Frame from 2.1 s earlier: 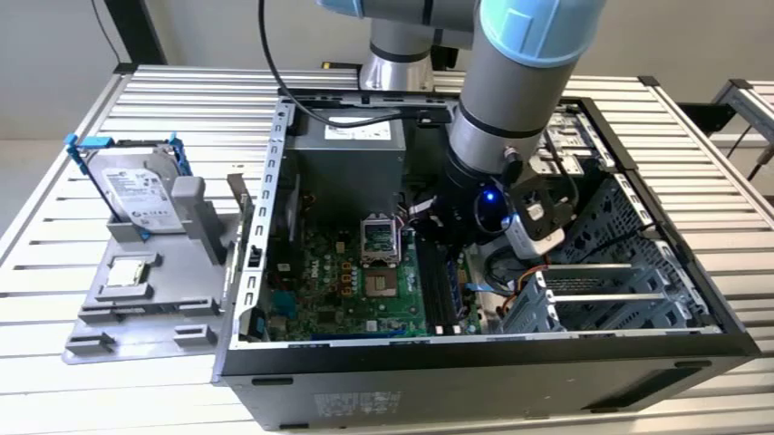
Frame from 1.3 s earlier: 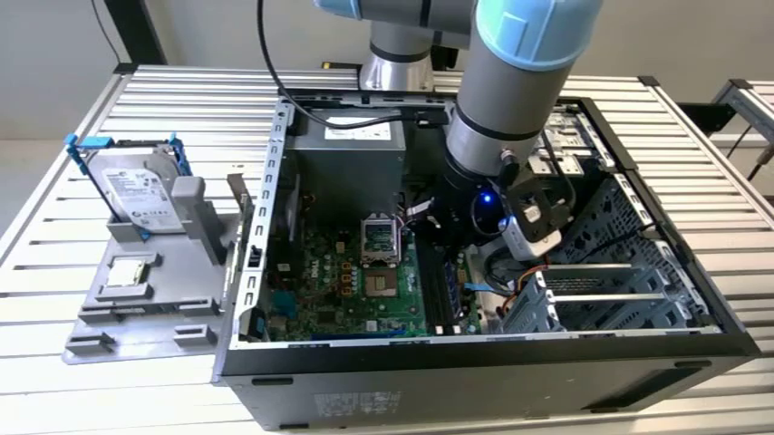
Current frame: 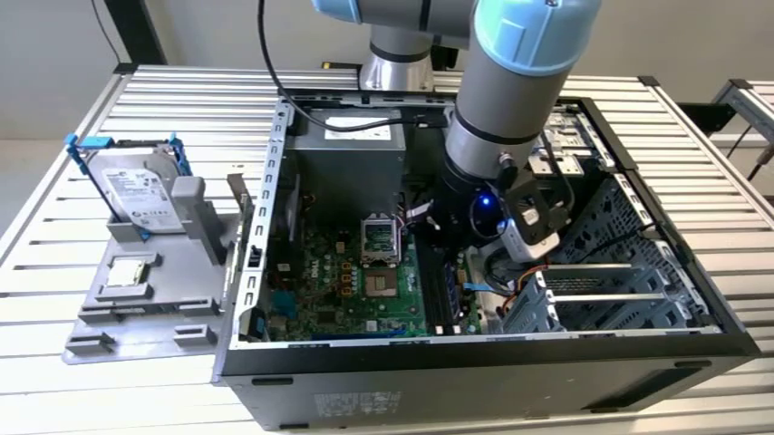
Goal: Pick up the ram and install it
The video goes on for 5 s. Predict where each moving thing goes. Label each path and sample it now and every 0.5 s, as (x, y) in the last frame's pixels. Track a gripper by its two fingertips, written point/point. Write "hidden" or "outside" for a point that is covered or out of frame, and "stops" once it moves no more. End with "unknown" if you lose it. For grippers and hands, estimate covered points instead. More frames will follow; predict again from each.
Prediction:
black robot gripper: (446, 265)/(452, 265) (446, 266)/(452, 266) (445, 267)/(451, 267) (445, 267)/(451, 267) (444, 267)/(453, 267) (440, 267)/(457, 267) (441, 260)/(463, 260) (446, 248)/(467, 248) (447, 242)/(469, 242) stops

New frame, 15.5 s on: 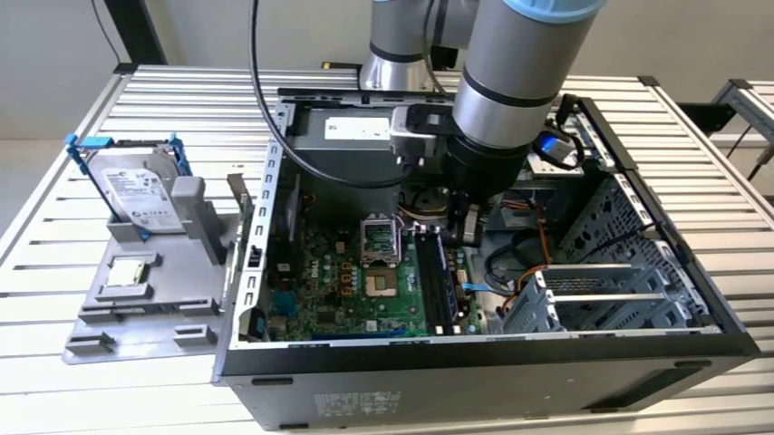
black robot gripper: (457, 250)/(457, 247) (457, 250)/(457, 247) (458, 251)/(458, 247) (461, 252)/(461, 249) (463, 260)/(463, 257) (460, 263)/(460, 260) (457, 266)/(457, 263) stops

